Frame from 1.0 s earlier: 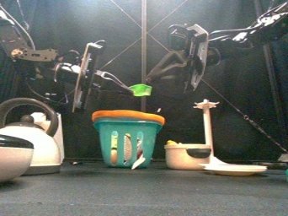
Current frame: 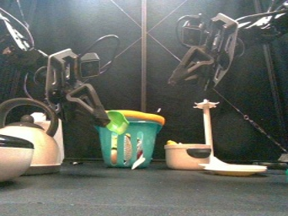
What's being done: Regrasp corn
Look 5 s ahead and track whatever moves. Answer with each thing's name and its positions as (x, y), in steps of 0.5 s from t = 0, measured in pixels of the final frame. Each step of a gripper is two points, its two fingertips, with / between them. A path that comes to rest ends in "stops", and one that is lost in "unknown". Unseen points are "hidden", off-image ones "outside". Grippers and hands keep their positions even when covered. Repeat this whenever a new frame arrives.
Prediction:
green plastic corn husk piece: (116, 122) (105, 156) (100, 170) stops
left gripper: (109, 121)/(107, 125) (109, 120)/(105, 134) (111, 117)/(106, 135) (113, 113)/(108, 131) (115, 109)/(111, 128) (117, 107)/(114, 125) stops
right gripper: (169, 83)/(172, 85) (173, 90)/(177, 92) outside outside outside outside outside outside outside outside outside

